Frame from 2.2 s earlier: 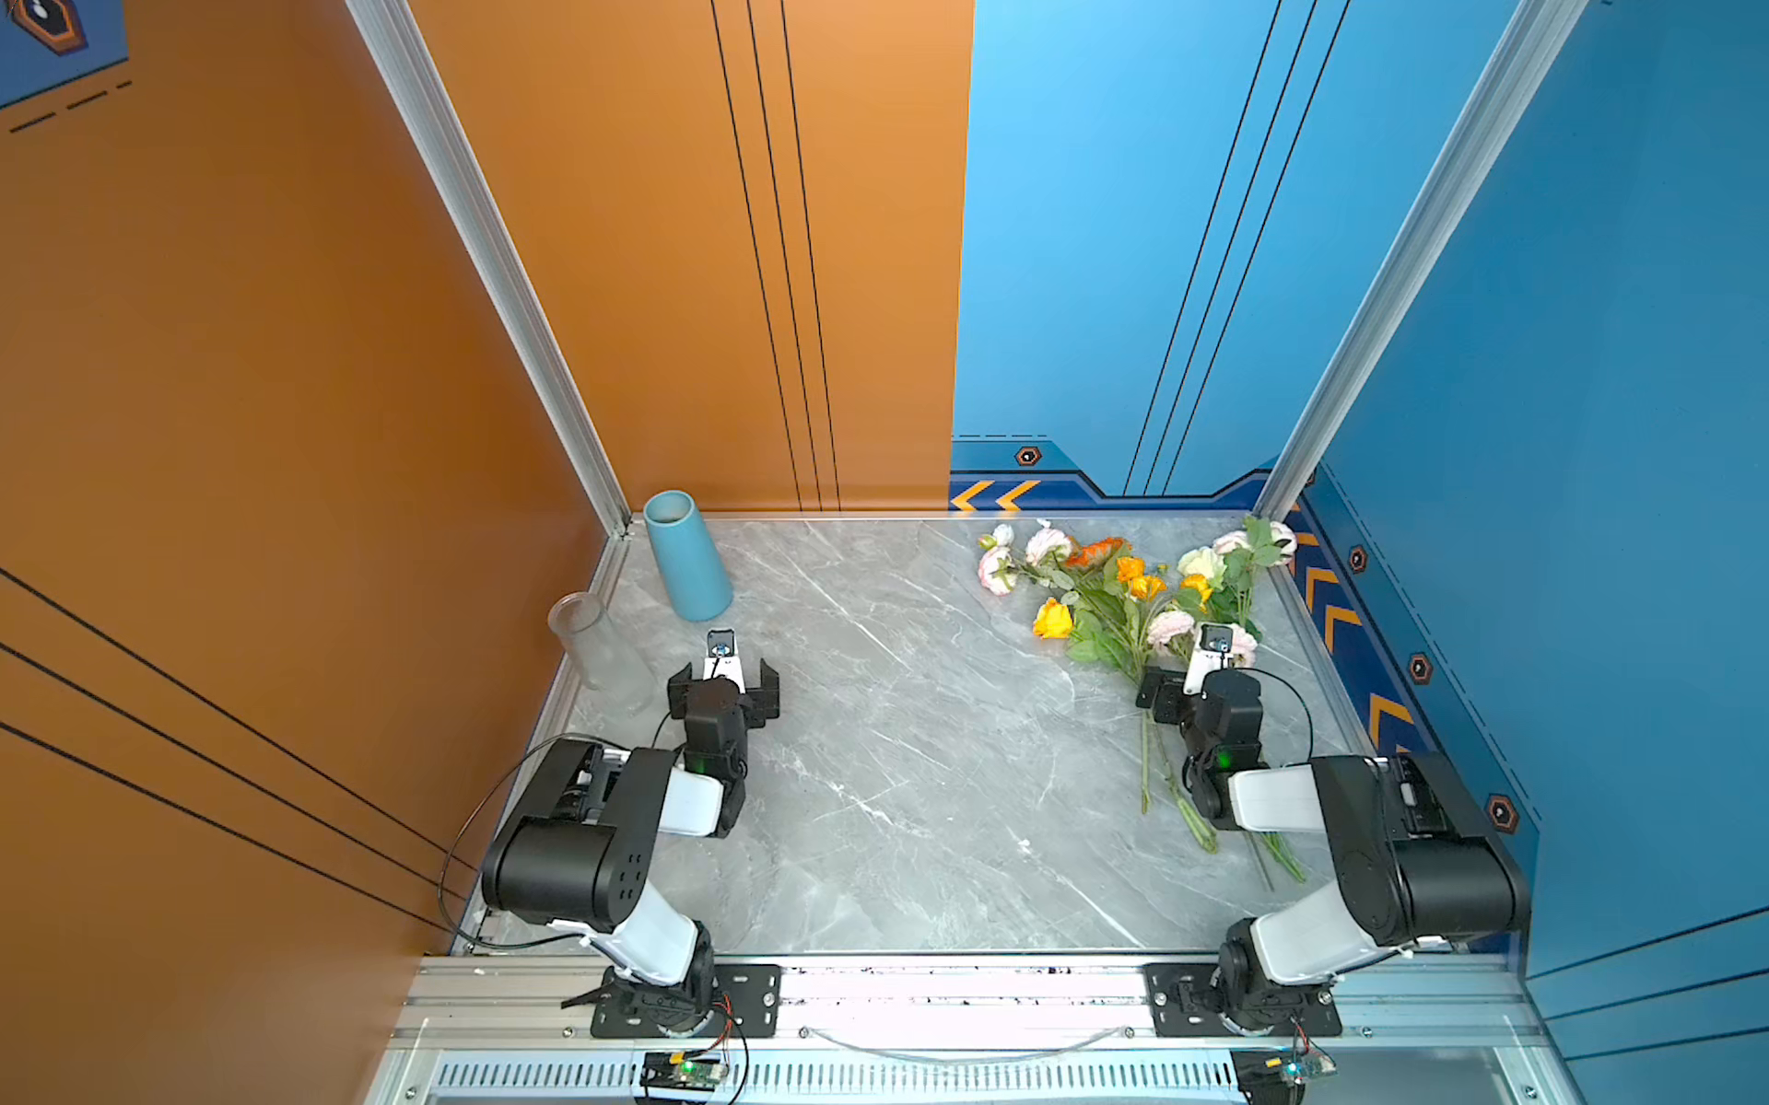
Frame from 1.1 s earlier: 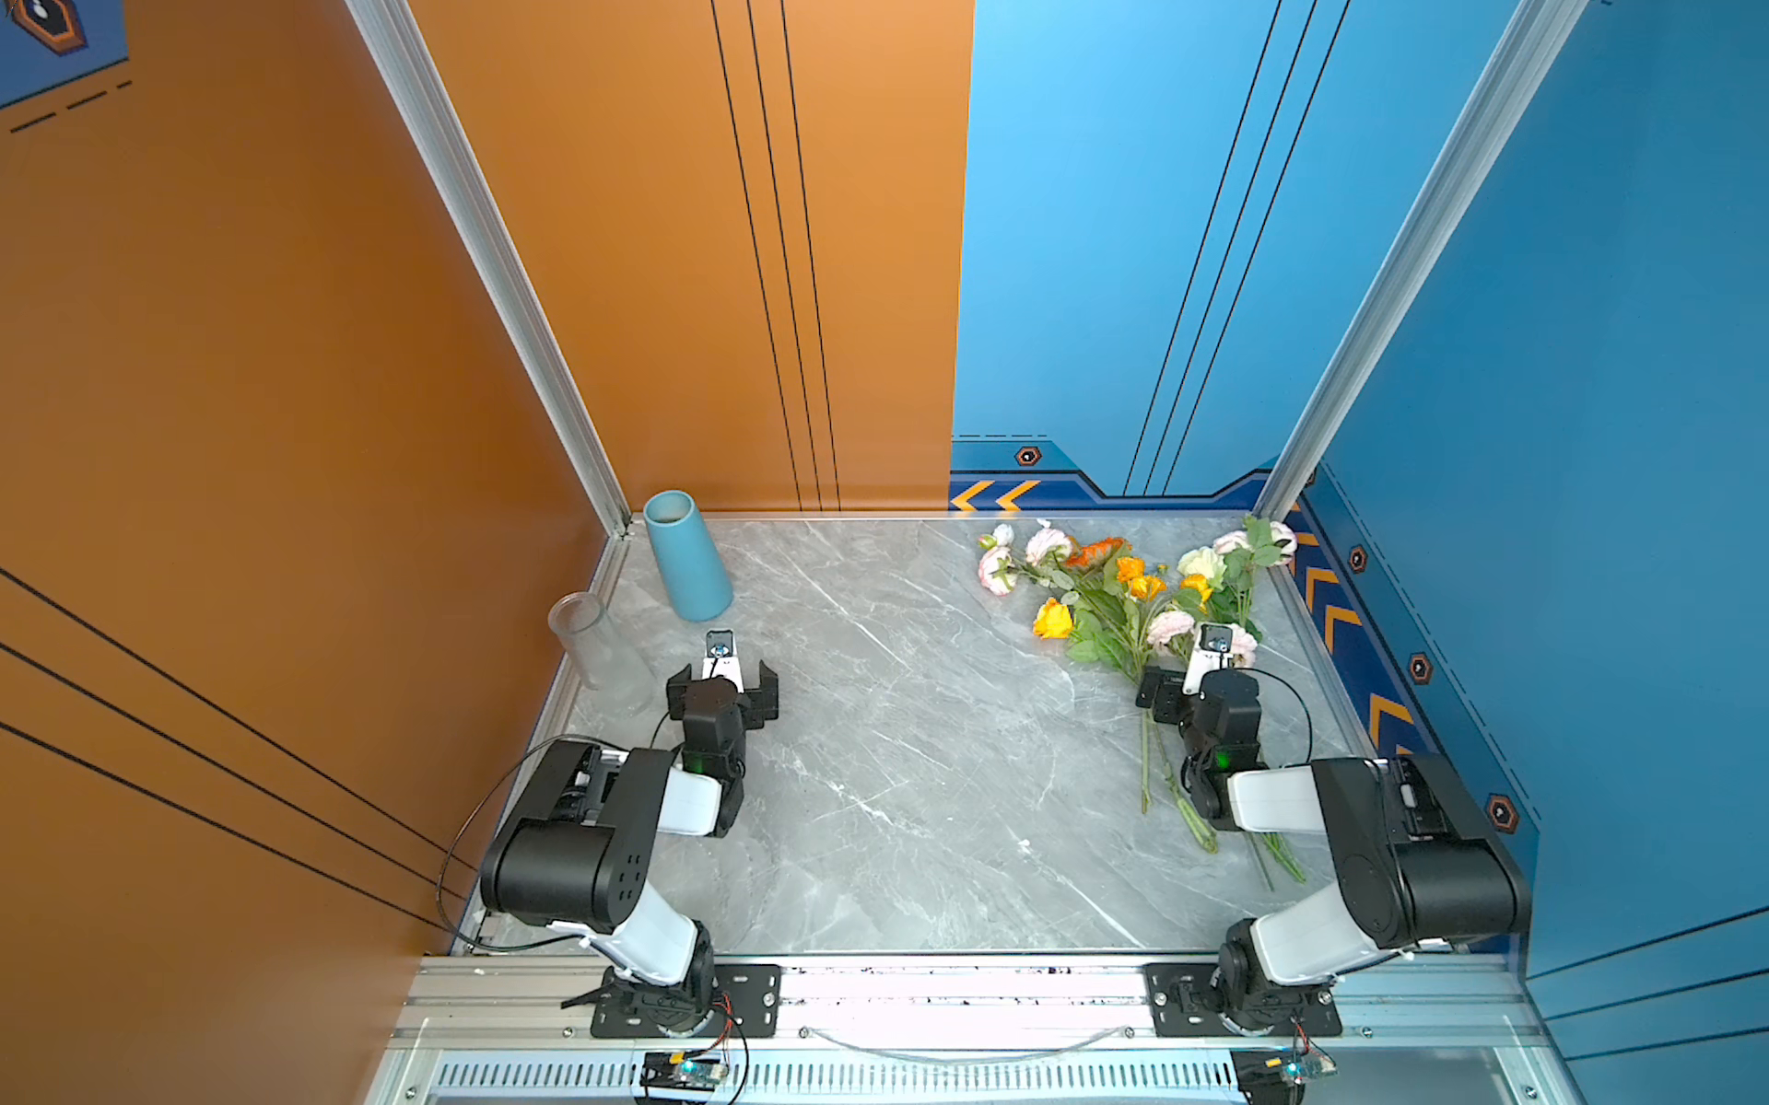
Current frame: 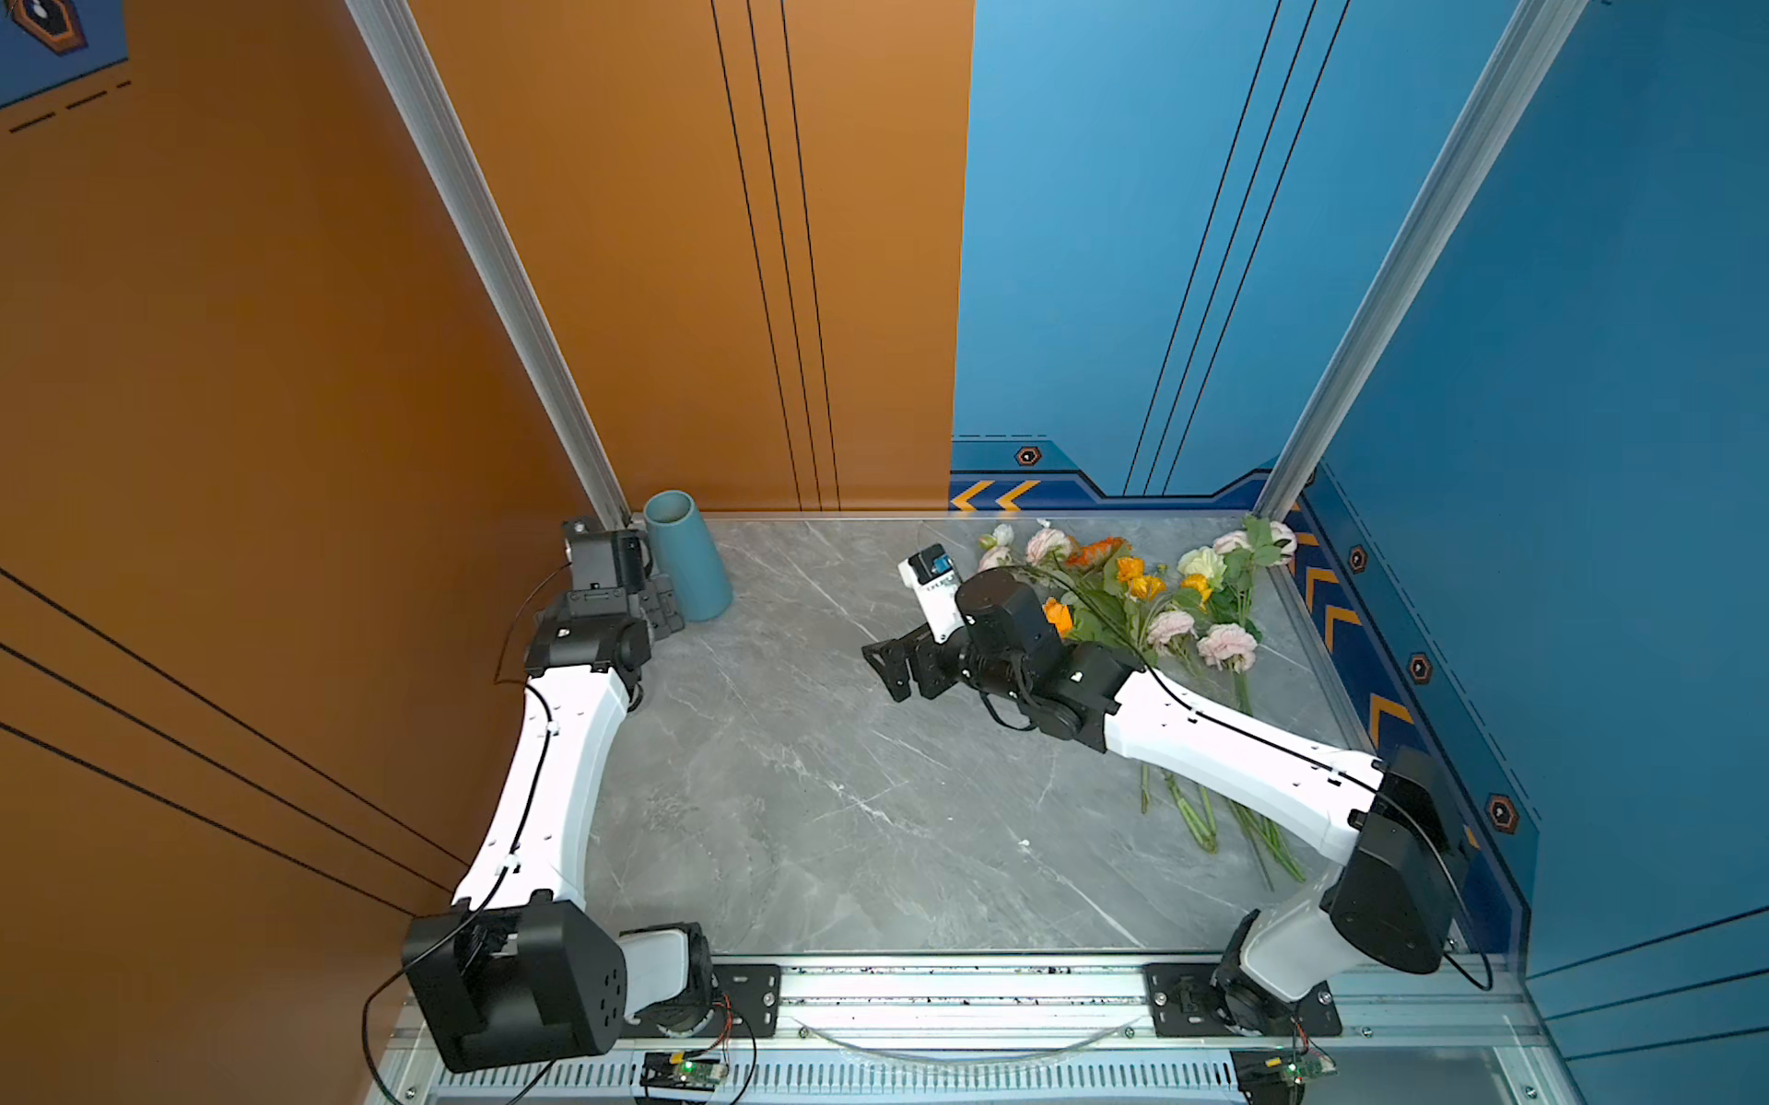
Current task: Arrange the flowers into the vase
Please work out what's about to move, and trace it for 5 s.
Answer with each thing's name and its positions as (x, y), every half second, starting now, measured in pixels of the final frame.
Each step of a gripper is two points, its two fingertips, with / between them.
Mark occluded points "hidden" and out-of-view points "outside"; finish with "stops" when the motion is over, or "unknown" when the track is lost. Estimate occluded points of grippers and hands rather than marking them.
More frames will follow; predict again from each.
clear glass vase: (600, 655) (600, 655) (600, 655) (600, 655) (600, 655) (600, 649) (734, 648) (872, 671) (923, 684) stops
robot's left gripper: (570, 624)/(651, 599) (534, 633)/(609, 600) (541, 640)/(613, 608) (548, 641)/(616, 610) (558, 637)/(609, 615) (572, 637)/(622, 615) (729, 598)/(781, 597) (858, 630)/(905, 647) (905, 634)/(950, 657) stops
robot's right gripper: (868, 650)/(930, 615) (792, 695)/(849, 648) (789, 710)/(841, 658) (797, 712)/(847, 662) (797, 716)/(847, 666) (798, 716)/(848, 667) (858, 700)/(912, 657) (946, 703)/(1004, 670) (992, 705)/(1052, 680) stops

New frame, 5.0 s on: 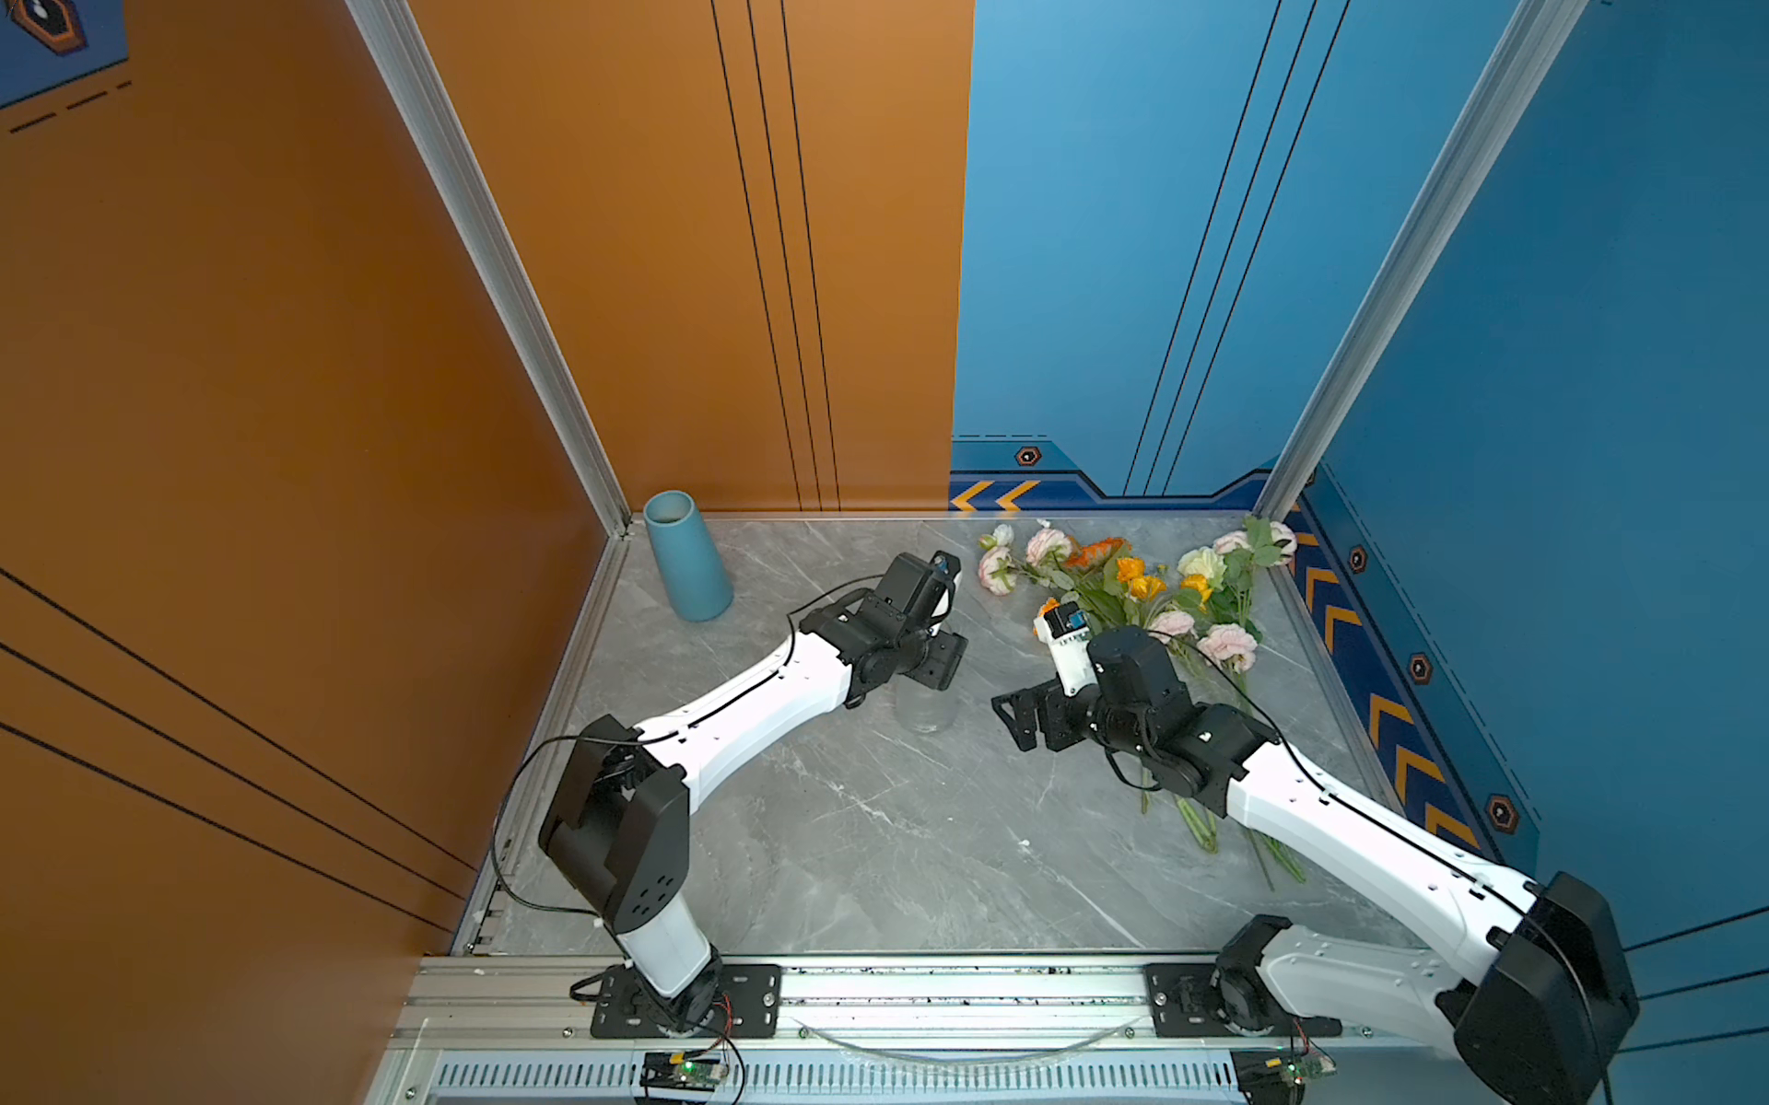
yellow-orange poppy stem: (1166, 669) (1166, 669) (1166, 669) (1166, 669) (1166, 669) (1166, 669) (1166, 669) (1165, 659) (1175, 635) (1156, 549) (1122, 451)
robot's left gripper: (911, 631)/(956, 653) (908, 622)/(970, 653) (892, 576)/(953, 615) (949, 607)/(983, 683) (1038, 703)/(1053, 794) (1037, 706)/(1051, 794) (1034, 703)/(1049, 791) (1032, 700)/(1047, 787) (1018, 682)/(1038, 768) (924, 595)/(968, 679) (839, 611)/(894, 675)
robot's right gripper: (995, 703)/(1056, 679) (995, 703)/(1056, 680) (1024, 687)/(1087, 672) (1103, 653)/(1161, 658) (1138, 695)/(1164, 698) (1149, 729)/(1167, 732) (1149, 735)/(1163, 738) (1149, 733)/(1152, 733) (1155, 696)/(1158, 697) (1153, 644)/(1156, 645) (1071, 573)/(1074, 573)

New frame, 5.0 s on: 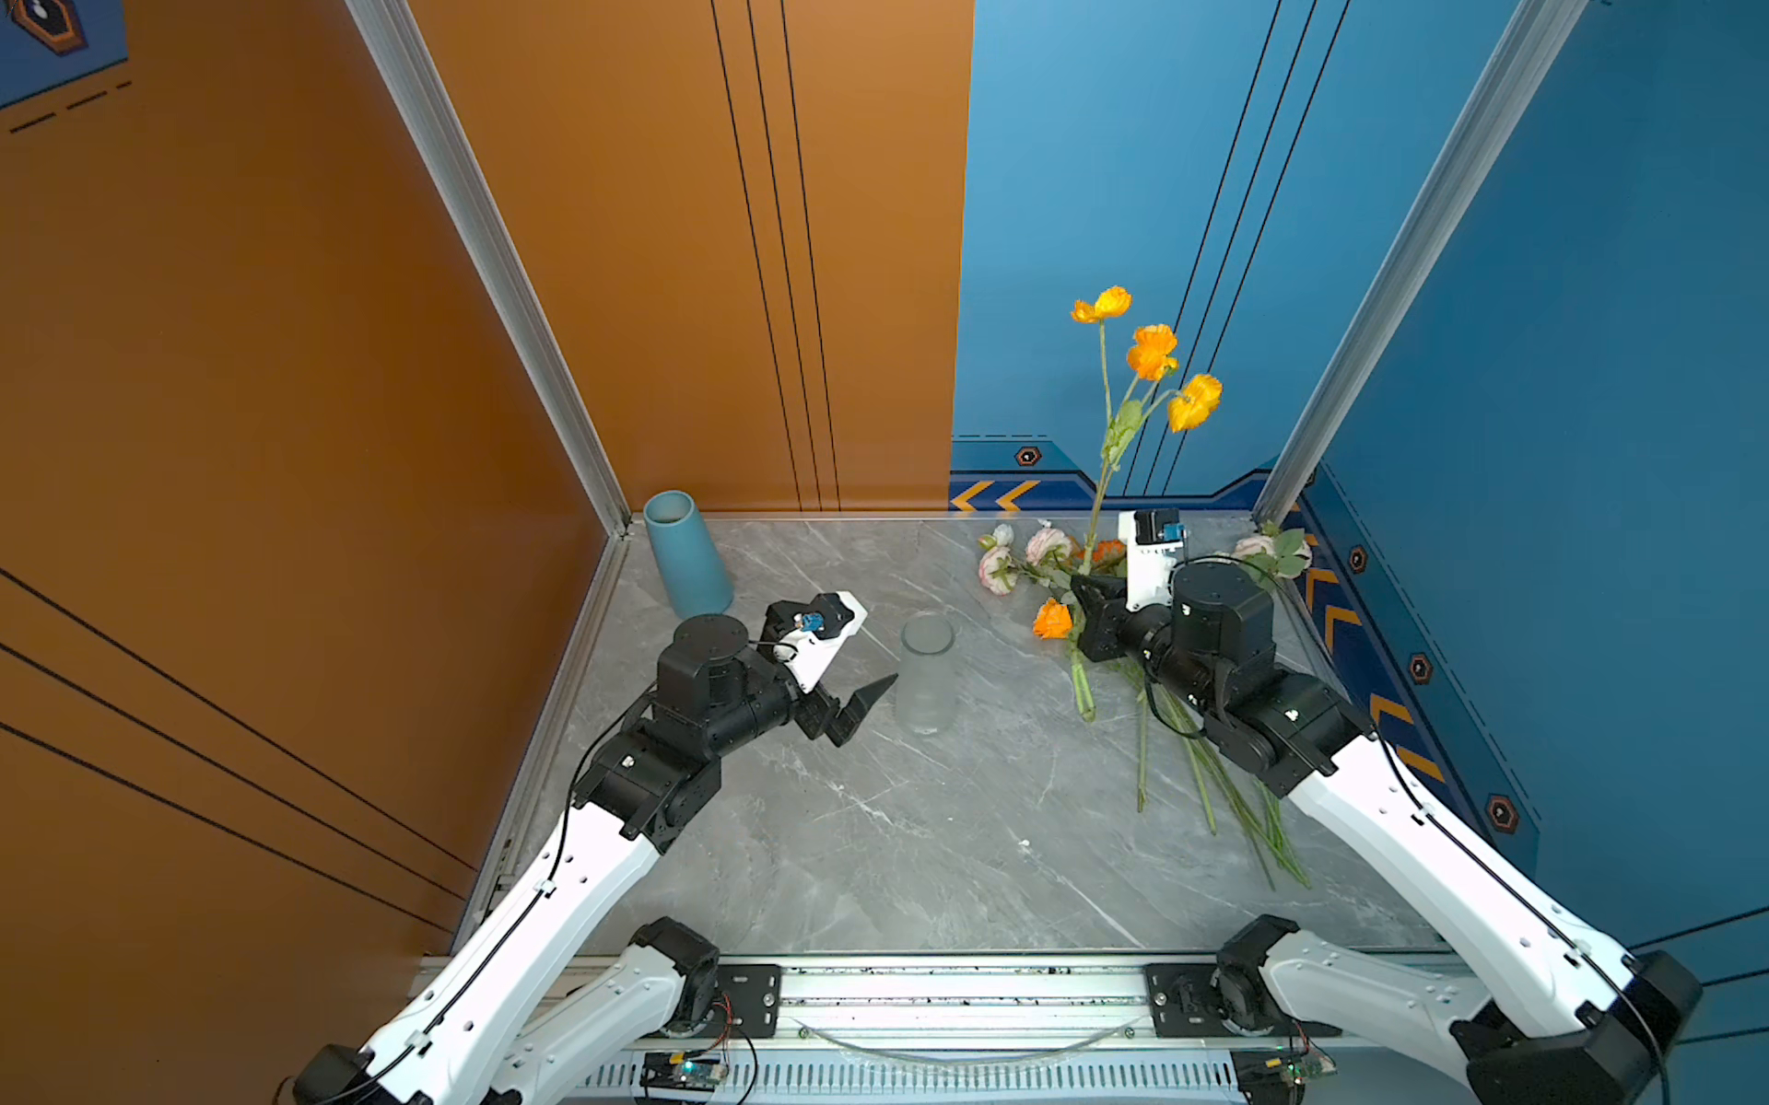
yellow-orange poppy stem: (1128, 459) (1036, 351) (948, 367) (928, 398) (913, 466) (901, 511) (882, 533) (862, 558) (882, 554) stops
robot's left gripper: (839, 612)/(894, 677) (838, 607)/(892, 666) (837, 602)/(891, 661) (835, 602)/(889, 660) (838, 603)/(891, 661) (842, 606)/(894, 664) (843, 606)/(895, 665) (846, 607)/(897, 667) (915, 651)/(955, 726) (955, 680)/(999, 755) (992, 712)/(1029, 792)
robot's right gripper: (1077, 580)/(1080, 580) (979, 493)/(982, 493) (906, 502)/(908, 501) (892, 527)/(894, 526) (898, 576)/(900, 574) (911, 616)/(915, 614) (907, 618)/(920, 610) (913, 627)/(941, 609) (972, 634)/(1034, 610) (1200, 656)/(1257, 671) (1221, 732)/(1258, 743)

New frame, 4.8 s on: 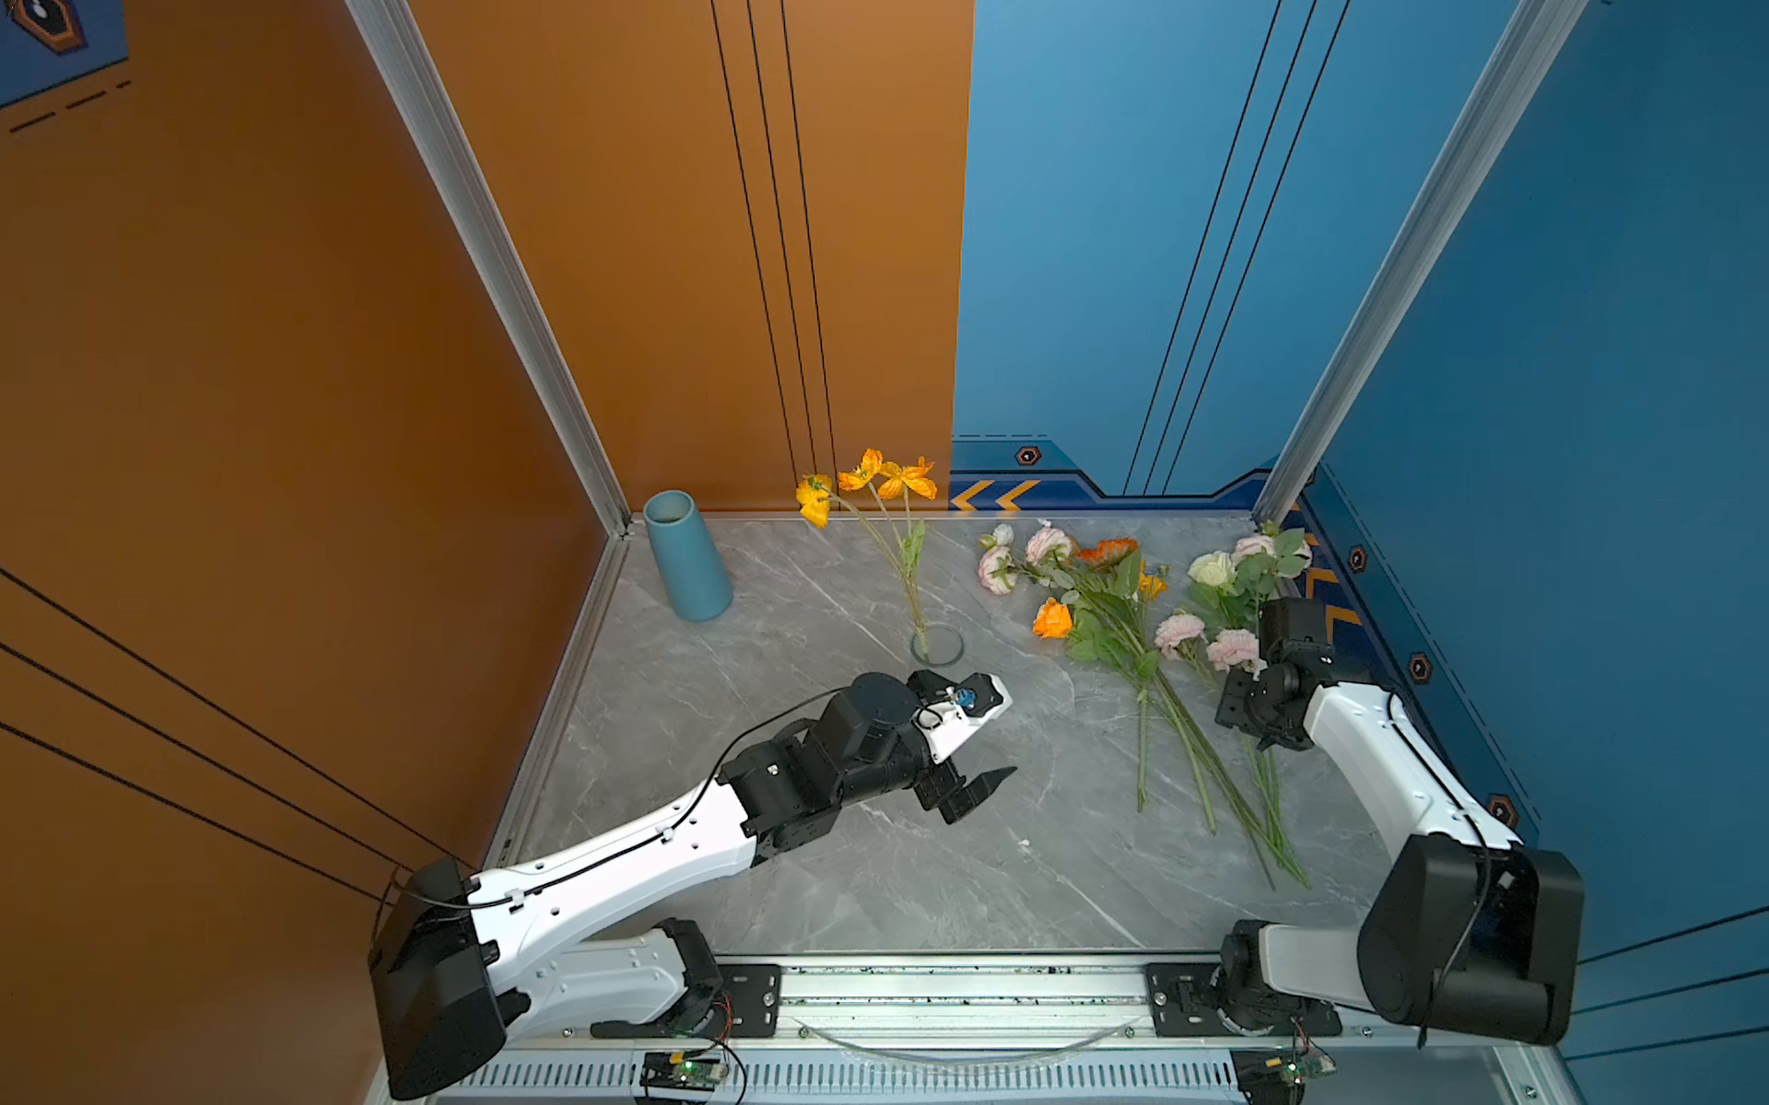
pink peony stem: (1230, 702) (1230, 702) (1230, 702) (1230, 702) (1225, 696) (1202, 680) (1219, 580) (1202, 470) (1128, 443) (1054, 417) (1028, 427)
robot's left gripper: (969, 693)/(1012, 769) (996, 715)/(1032, 797) (994, 709)/(1029, 794) (992, 707)/(1027, 791) (988, 703)/(1024, 788) (976, 690)/(1013, 771) (929, 655)/(968, 738) (871, 654)/(919, 736) (852, 659)/(902, 731) stops
robot's right gripper: (1229, 711)/(1272, 726) (1224, 751)/(1255, 759) (1246, 743)/(1274, 750) (1241, 754)/(1264, 758) (1235, 751)/(1239, 751) (1210, 715)/(1214, 715) (1207, 647)/(1211, 647) (1154, 570)/(1158, 571) (1045, 514)/(1048, 514) (989, 511)/(993, 511) (967, 522)/(970, 522)

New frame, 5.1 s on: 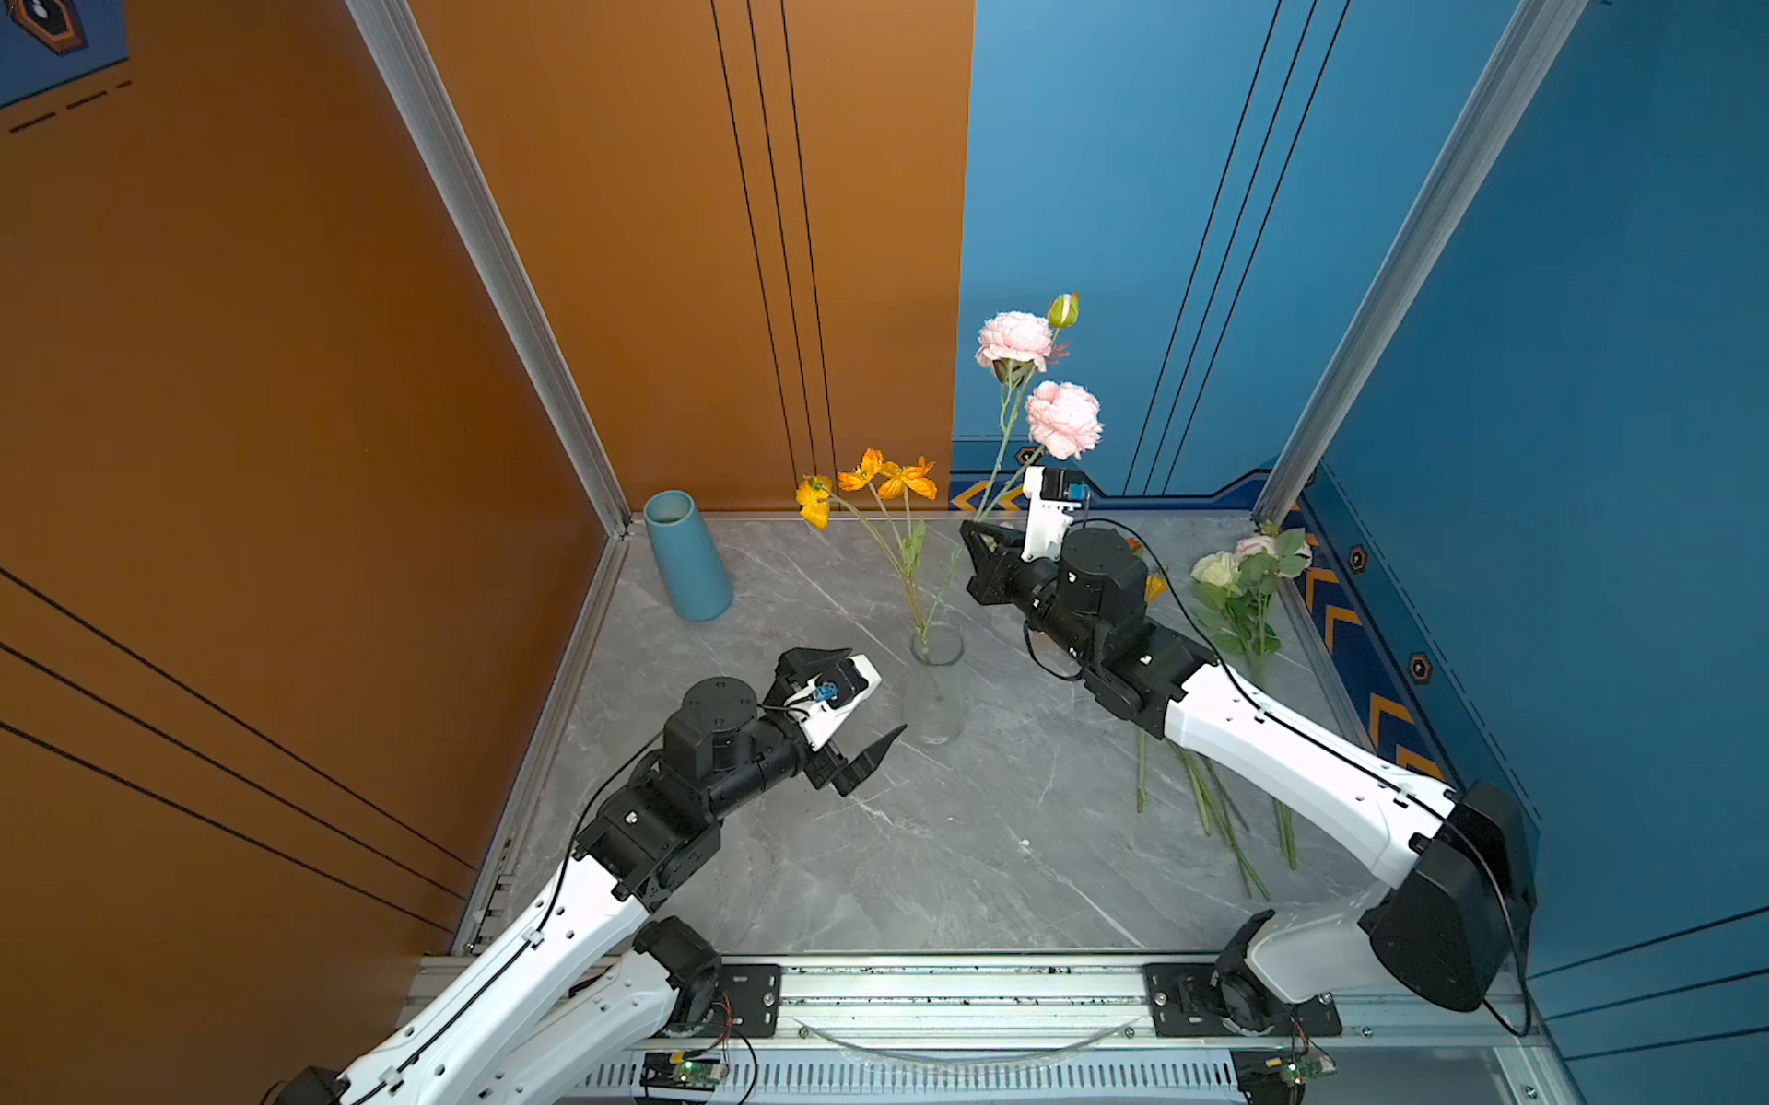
pink peony stem: (1025, 431) (980, 483) (964, 524) (957, 541) (954, 546) (956, 565) stops
robot's left gripper: (850, 654)/(901, 726) (850, 654)/(901, 726) (852, 654)/(903, 726) (852, 654)/(903, 727) (852, 654)/(902, 727) (853, 655)/(903, 728) (855, 656)/(905, 730) (999, 671)/(1026, 759) (1060, 746)/(1074, 838) (1058, 729)/(1086, 814) (1057, 727)/(1088, 811)
robot's right gripper: (966, 526)/(969, 526) (944, 569)/(946, 569) (936, 604)/(939, 604) (939, 615)/(942, 614) (930, 620)/(945, 617) (929, 628)/(965, 620) (969, 662)/(1033, 645) (1213, 675)/(1273, 706) (1280, 713)/(1311, 734) (1283, 710)/(1304, 721) (1268, 727)/(1285, 734)

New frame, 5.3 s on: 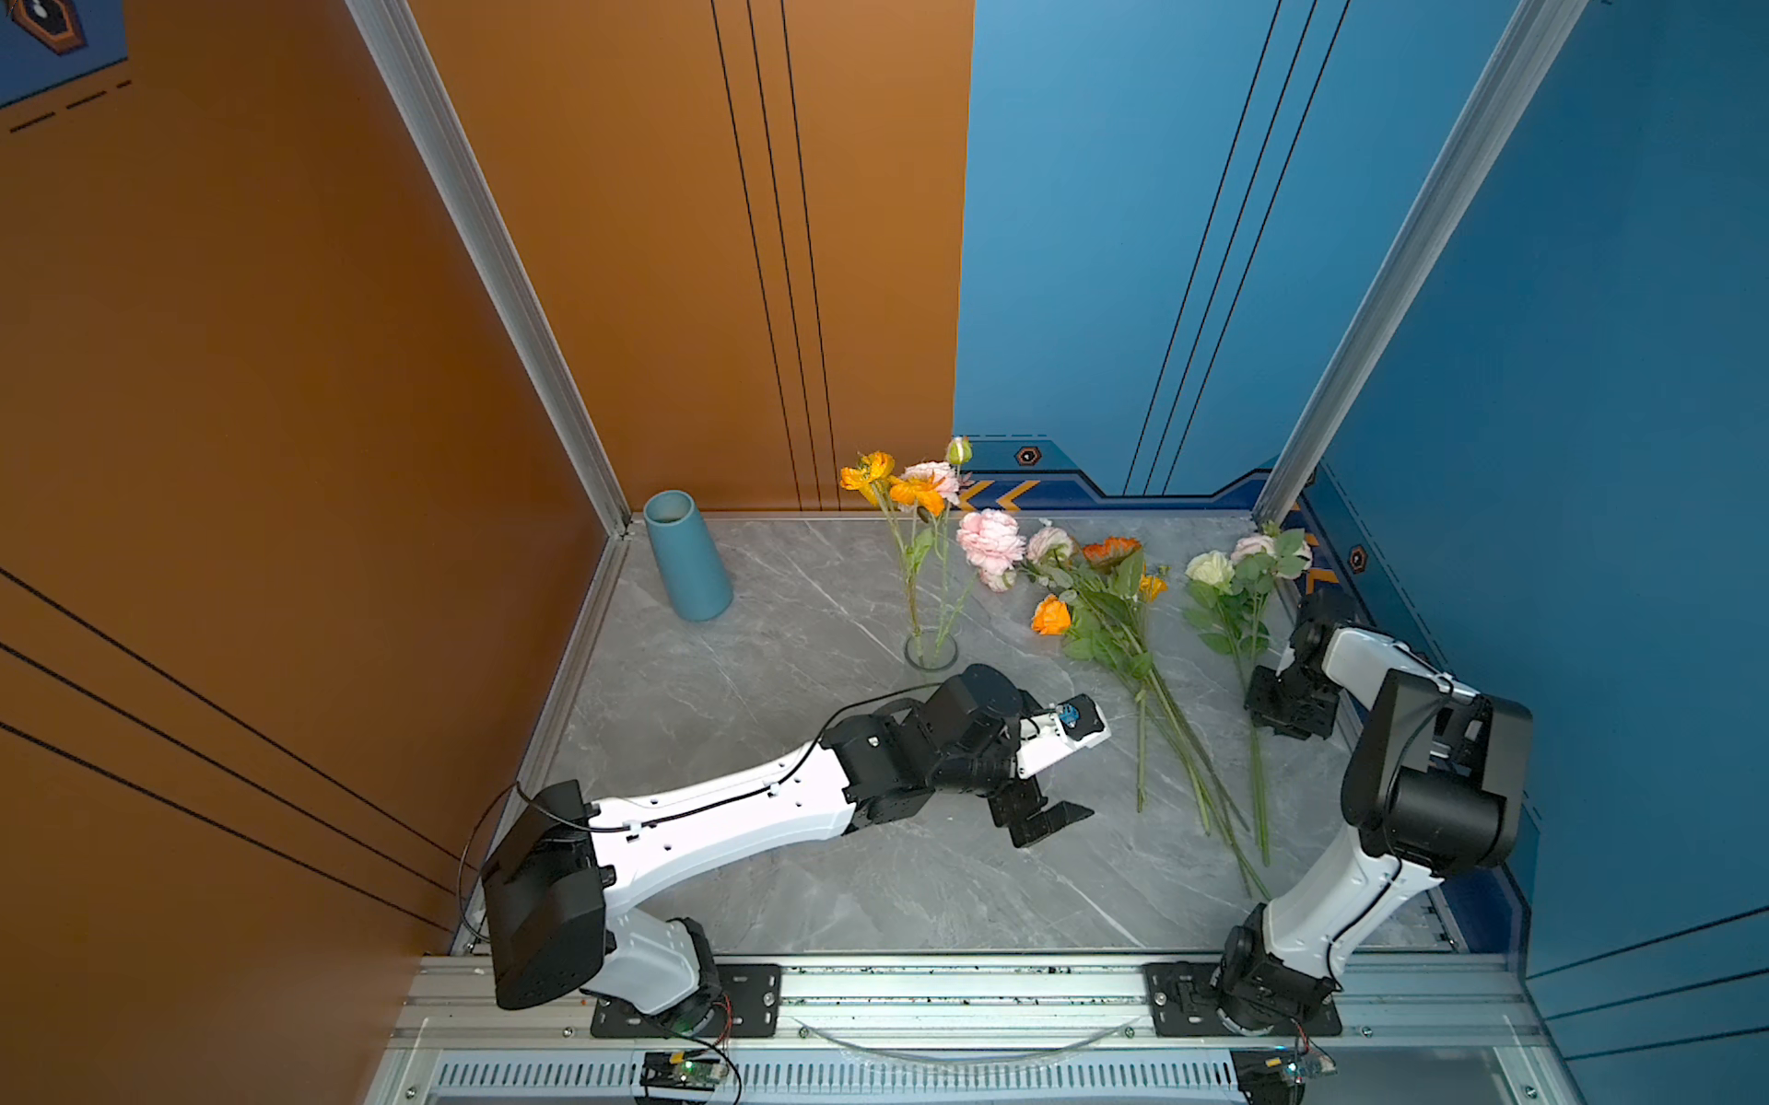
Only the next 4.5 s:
white rose stem: (1235, 663) (1230, 663) (1232, 661) (1226, 640) (1217, 612) (1211, 568) (1198, 497) (1105, 451) (976, 423) (943, 406)
robot's left gripper: (1057, 727)/(1087, 811) (1057, 729)/(1087, 811) (1057, 733)/(1087, 815) (1057, 733)/(1087, 815) (1056, 735)/(1086, 818) (1020, 684)/(1045, 776) (897, 655)/(942, 740) (843, 673)/(898, 749) (835, 676)/(892, 748) (828, 672)/(887, 740)
robot's right gripper: (1257, 723)/(1275, 730) (1225, 658)/(1247, 661) (1227, 670)/(1248, 672) (1229, 672)/(1233, 673) (1199, 665)/(1201, 665) (1214, 611)/(1217, 611) (1184, 559)/(1187, 560) (1091, 547)/(1094, 546) (969, 511)/(971, 509) (944, 490)/(947, 488)

